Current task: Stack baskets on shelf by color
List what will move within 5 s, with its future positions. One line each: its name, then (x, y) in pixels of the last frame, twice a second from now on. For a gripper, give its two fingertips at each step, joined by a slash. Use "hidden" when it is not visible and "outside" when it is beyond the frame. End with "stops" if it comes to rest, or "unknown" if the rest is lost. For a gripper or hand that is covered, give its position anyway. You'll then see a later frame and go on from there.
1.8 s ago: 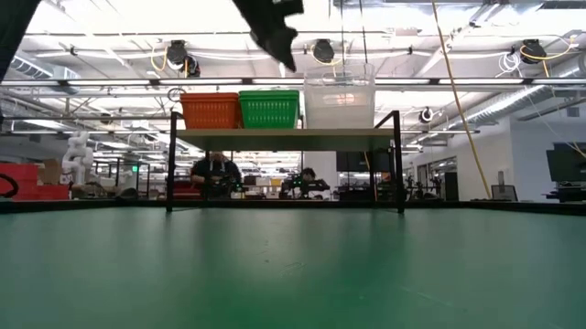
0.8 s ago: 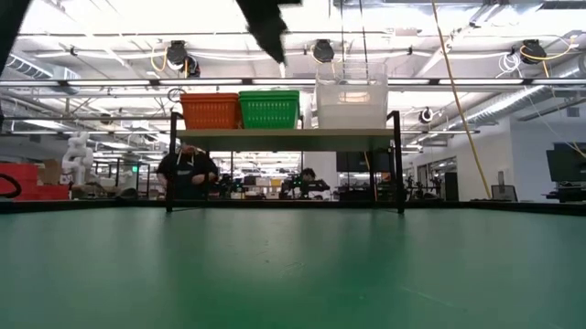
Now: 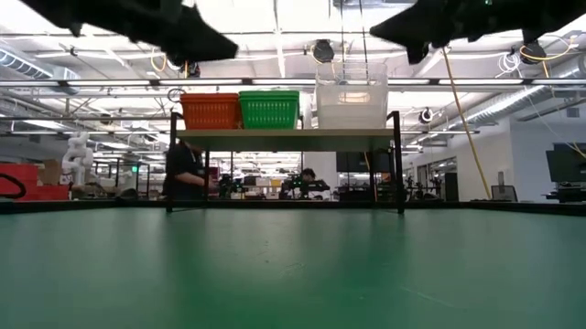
robot's left gripper: (240, 51)/(242, 45) (175, 49)/(173, 42) (164, 89)/(164, 85) (160, 93)/(160, 93) (153, 94)/(153, 94) stops
robot's right gripper: (376, 28)/(375, 29) (418, 19)/(417, 20) (439, 44)/(438, 45) (451, 77)/(450, 78) (467, 50)/(466, 51) (466, 41)/(465, 42) (468, 35)/(466, 37) stops

